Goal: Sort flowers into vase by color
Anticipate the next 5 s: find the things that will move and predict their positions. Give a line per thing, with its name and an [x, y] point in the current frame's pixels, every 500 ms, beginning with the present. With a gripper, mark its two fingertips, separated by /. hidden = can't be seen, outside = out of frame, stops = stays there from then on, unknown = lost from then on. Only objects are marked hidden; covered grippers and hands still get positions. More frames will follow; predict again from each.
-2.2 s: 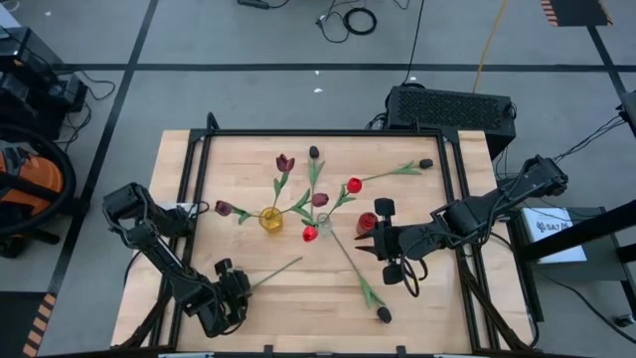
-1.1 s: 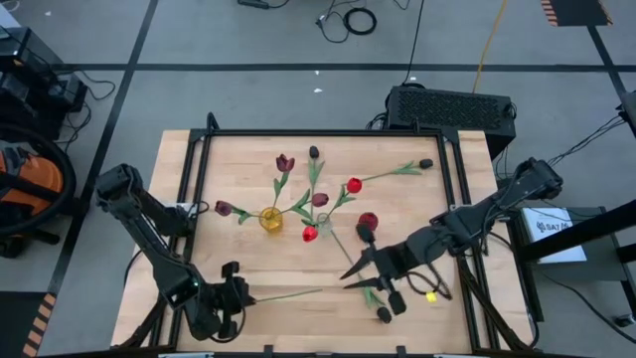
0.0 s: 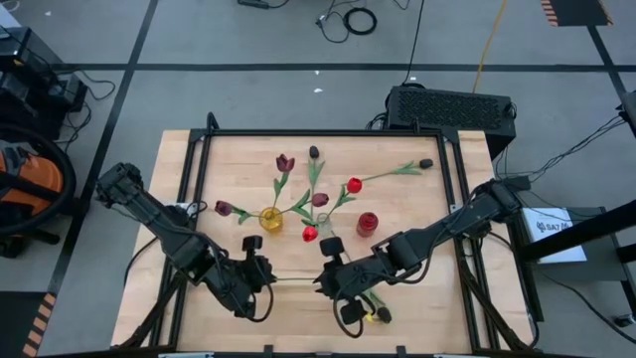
red tulip: [274, 279] [276, 278] [276, 278] [277, 278] [281, 277] [293, 275] [326, 271] [343, 251] [317, 229] [308, 209] [301, 223]
robot's left gripper: [275, 278]/[275, 280] [276, 277]/[276, 279] [277, 276]/[276, 278] [277, 276]/[276, 278] [280, 271]/[280, 275] [287, 257]/[288, 275] [260, 243]/[267, 260] [268, 228]/[277, 244] [318, 253]/[322, 272] [338, 237]/[343, 257] [333, 243]/[338, 263]
robot's right gripper: [316, 289]/[315, 283] [315, 281]/[314, 274] [317, 282]/[315, 269] [318, 276]/[317, 273] [318, 274]/[318, 274] [334, 263]/[334, 263] [386, 260]/[386, 260] [395, 235]/[395, 235] [359, 236]/[359, 235] [339, 242]/[339, 242] [339, 244]/[339, 244]

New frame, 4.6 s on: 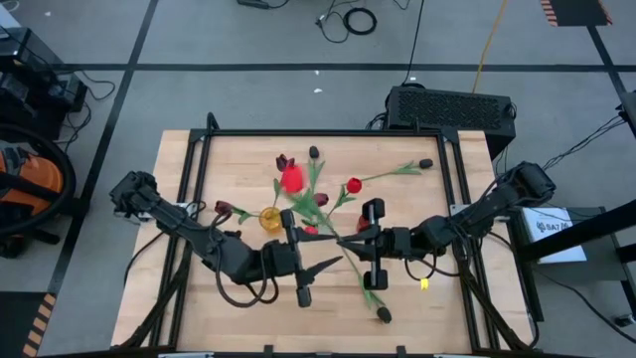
red tulip: [308, 205] [299, 228] [299, 231] [301, 254] [307, 254] [313, 252] [319, 251] [327, 253] [346, 241] [359, 213] [355, 203]
robot's left gripper: [338, 236]/[343, 256] [332, 237]/[338, 256] [340, 236]/[344, 253] [339, 244]/[339, 245] [324, 259]/[324, 260] [323, 260]/[323, 261] [321, 261]/[321, 261] [314, 268]/[313, 278] [298, 272]/[297, 285] [296, 266]/[295, 279] [296, 263]/[296, 276]
robot's right gripper: [339, 242]/[339, 242] [339, 245]/[339, 244] [339, 246]/[339, 245] [335, 249]/[335, 247] [343, 249]/[343, 235] [317, 263]/[318, 245] [315, 257]/[315, 249] [321, 257]/[321, 256] [344, 237]/[344, 237] [350, 207]/[350, 207] [342, 205]/[343, 205]

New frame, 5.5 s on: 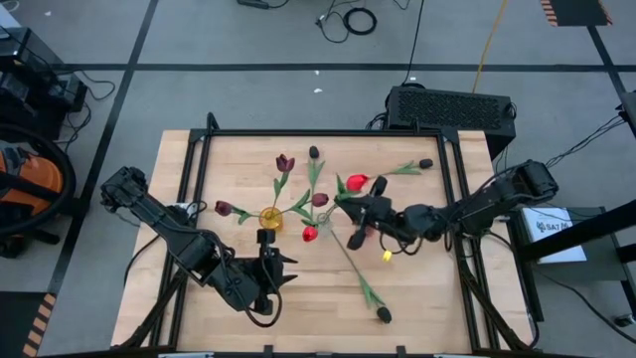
red tulip: [346, 197] [339, 197] [332, 198] [327, 199] [326, 197] [330, 202] stops
robot's left gripper: [297, 262]/[297, 275] [297, 262]/[297, 275] [297, 262]/[297, 275] [297, 262]/[297, 275] [297, 262]/[296, 274] [297, 262]/[296, 275] [296, 262]/[296, 275] [296, 262]/[295, 274] [296, 262]/[295, 274] [295, 265]/[296, 276] [298, 276]/[300, 287]
robot's right gripper: [335, 198]/[336, 197] [330, 195]/[330, 195] [327, 200]/[327, 198] [319, 204]/[323, 195] [316, 208]/[322, 192] [323, 210]/[328, 196] [332, 215]/[335, 203] [349, 230]/[352, 213] [381, 208]/[386, 194] [391, 189]/[395, 181] [390, 172]/[394, 164]

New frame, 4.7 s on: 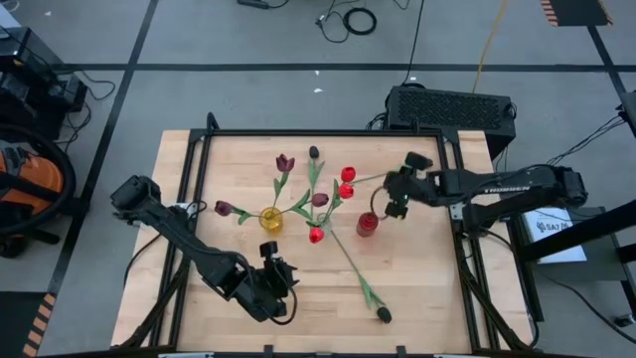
robot's left gripper: [297, 269]/[298, 280] [297, 277]/[299, 288] [287, 258]/[288, 269] [279, 239]/[282, 250] [276, 242]/[280, 253] [277, 246]/[280, 258] stops
robot's right gripper: [388, 185]/[391, 177] [383, 162]/[387, 156] [363, 153]/[368, 149] [338, 156]/[343, 153] [319, 160]/[326, 159] [309, 163]/[318, 161] [312, 163]/[320, 161] [310, 174]/[319, 171] [309, 179]/[318, 176] [312, 176]/[317, 175] [312, 170]/[312, 170]

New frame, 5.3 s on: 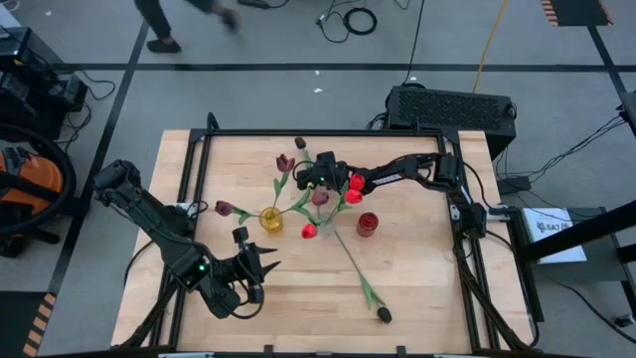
black tulip: [312, 175] [309, 168] [314, 148] [320, 122] [353, 97] [403, 129] [396, 162] [383, 189] [376, 211] [371, 225] [368, 225]
red tulip: [314, 228] [313, 227] [312, 226] [312, 226] [312, 226] [319, 220] [320, 220] [323, 221] [328, 221] stops
robot's left gripper: [277, 250]/[280, 262] [277, 250]/[280, 262] [278, 251]/[280, 262] [278, 251]/[281, 263] [283, 250]/[286, 262] [313, 225]/[317, 238] [321, 214]/[324, 227] [345, 237]/[347, 251] [363, 232]/[367, 245] [367, 240]/[370, 254] [368, 241]/[370, 253]
robot's right gripper: [309, 168]/[310, 168] [306, 162]/[306, 162] [309, 142]/[310, 142] [316, 117]/[317, 116] [348, 90]/[348, 90] [404, 120]/[404, 119] [392, 166]/[392, 165] [378, 196]/[378, 195] [371, 228]/[370, 227] [371, 227]/[371, 226] [365, 230]/[365, 229]

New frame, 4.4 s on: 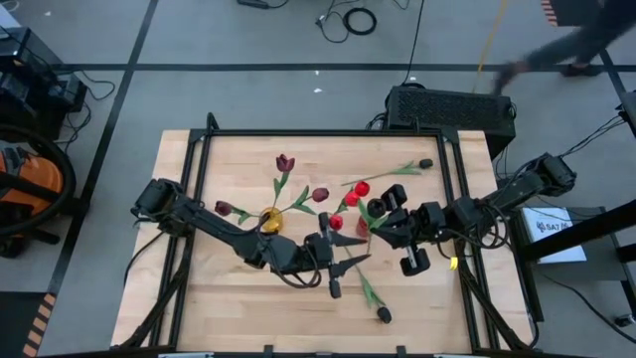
black tulip: [372, 225] [369, 225] [366, 227] [361, 230] [359, 233] [358, 229] [360, 225] [367, 216] [368, 205] [363, 201] [364, 201]
robot's left gripper: [367, 241]/[370, 254] [367, 240]/[370, 253] [366, 244]/[366, 245] [352, 246]/[352, 247] [352, 245]/[352, 246] [352, 242]/[352, 243] [351, 242]/[352, 245] [338, 254]/[340, 273] [302, 279]/[300, 299] [294, 286]/[291, 305] [294, 285]/[291, 304]
robot's right gripper: [371, 227]/[371, 226] [367, 229]/[367, 228] [362, 228]/[362, 225] [365, 242]/[359, 222] [353, 251]/[348, 230] [350, 243]/[348, 233] [347, 236]/[347, 235] [363, 229]/[363, 229] [369, 216]/[369, 216] [364, 205]/[364, 205] [364, 205]/[364, 205]

